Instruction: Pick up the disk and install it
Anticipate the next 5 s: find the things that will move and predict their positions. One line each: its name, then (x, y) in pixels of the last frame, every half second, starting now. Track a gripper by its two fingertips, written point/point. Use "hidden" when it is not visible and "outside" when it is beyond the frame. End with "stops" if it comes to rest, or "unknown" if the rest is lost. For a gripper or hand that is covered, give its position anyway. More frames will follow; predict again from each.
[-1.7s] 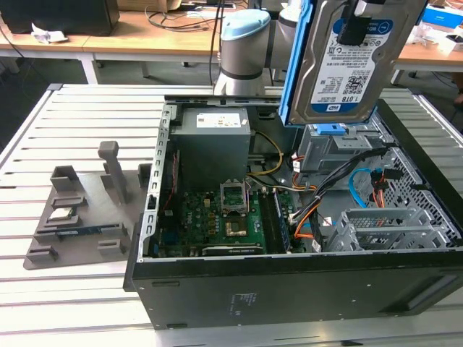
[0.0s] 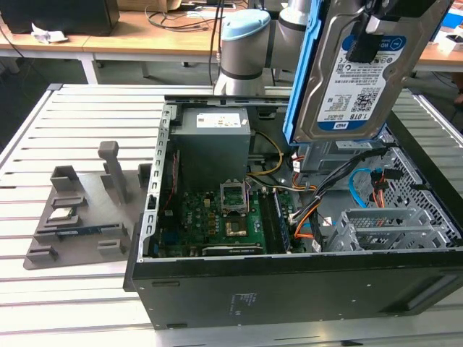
hard disk in blue caddy: (356, 69) (359, 75) (362, 81) (365, 87) (368, 92) (371, 98) (373, 102) (374, 105) (375, 108) (376, 110) (378, 112)
black two-finger gripper: (359, 61)/(353, 51) (363, 67)/(357, 57) (367, 74)/(360, 63) (370, 81)/(364, 70) (374, 87)/(367, 76) (377, 94)/(370, 82) (378, 99)/(371, 87) (379, 103)/(372, 91) (379, 107)/(372, 95) (379, 110)/(373, 98) (381, 113)/(374, 100)

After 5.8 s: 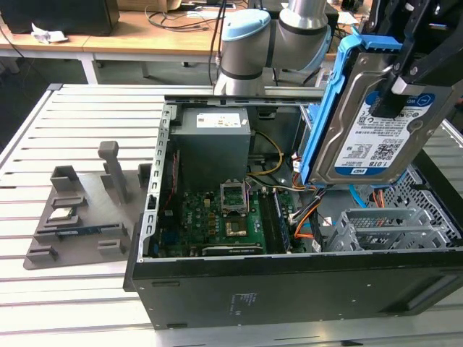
hard disk in blue caddy: (380, 116) (382, 119) (383, 123) (386, 130) (391, 140) (405, 144) (420, 148) (419, 152) (419, 157) (418, 161) (424, 163)
black two-finger gripper: (383, 116)/(376, 104) (385, 120)/(378, 108) (385, 125)/(379, 112) (388, 132)/(382, 120) (393, 142)/(386, 129) (412, 146)/(404, 134) (430, 150)/(422, 138) (430, 155)/(422, 143) (430, 160)/(422, 148) (429, 165)/(421, 152) (435, 167)/(427, 154)

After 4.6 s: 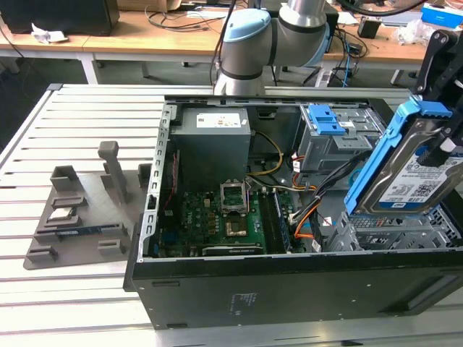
hard disk in blue caddy: (418, 162) (425, 163) (428, 163) (428, 164) (429, 165) (428, 168) (424, 172) (414, 181) (406, 189) (402, 194) (398, 200)
black two-finger gripper: (429, 166)/(421, 153) (436, 167)/(428, 154) (438, 167)/(431, 155) (439, 168)/(431, 156) (440, 168)/(432, 156) (439, 171)/(431, 158) (435, 174)/(427, 162) (425, 186)/(418, 173) (417, 195)/(410, 183) (412, 201)/(405, 189) (407, 208)/(400, 196)

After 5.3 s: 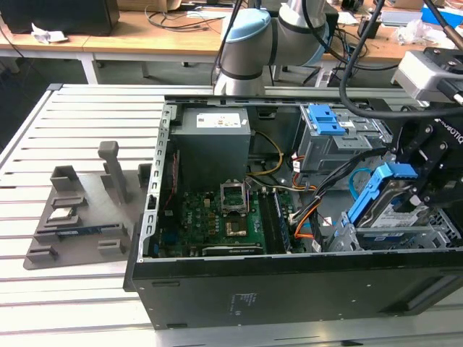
hard disk in blue caddy: (396, 203) (385, 216) (378, 225) (375, 231) stops
black two-finger gripper: (404, 212)/(397, 200) (406, 214)/(392, 191) (403, 212)/(392, 191) (400, 209)/(393, 194) (397, 205)/(394, 199) (400, 201)/(398, 197) (405, 197)/(403, 193) (410, 193)/(408, 190) (415, 189)/(413, 186) (418, 190)/(412, 182) (420, 192)/(410, 178)

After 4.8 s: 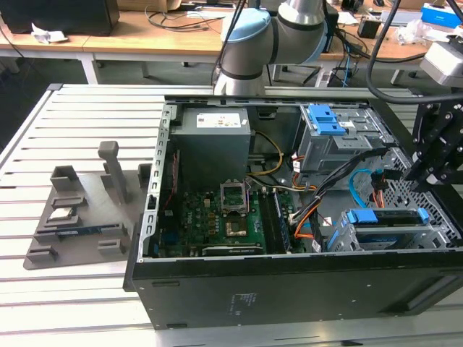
black two-finger gripper: (420, 192)/(411, 179) (420, 192)/(408, 176) (418, 187)/(405, 170) (413, 180)/(402, 164) (408, 181)/(398, 165) (403, 181)/(393, 166) (399, 181)/(389, 168) (398, 181)/(391, 171) (396, 181)/(392, 174) (395, 181)/(393, 178) (398, 186)/(395, 182)

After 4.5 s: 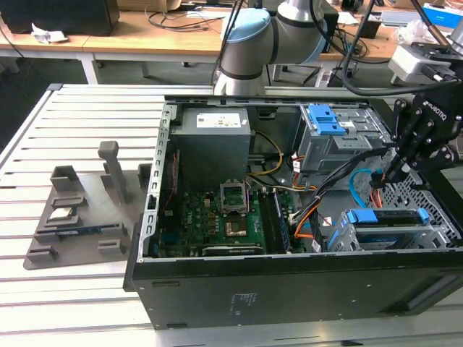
black power connector with colored wires: (394, 177) (396, 182) (399, 190) (403, 202) (408, 212) stops
black two-finger gripper: (395, 181)/(393, 178) (398, 186)/(395, 182) (400, 195)/(398, 191) (403, 207)/(401, 203) (410, 217)/(408, 213) (410, 218)/(408, 214) (407, 214)/(405, 209) (405, 217)/(402, 212) (406, 214)/(404, 210) (411, 207)/(408, 202) (418, 194)/(415, 188)

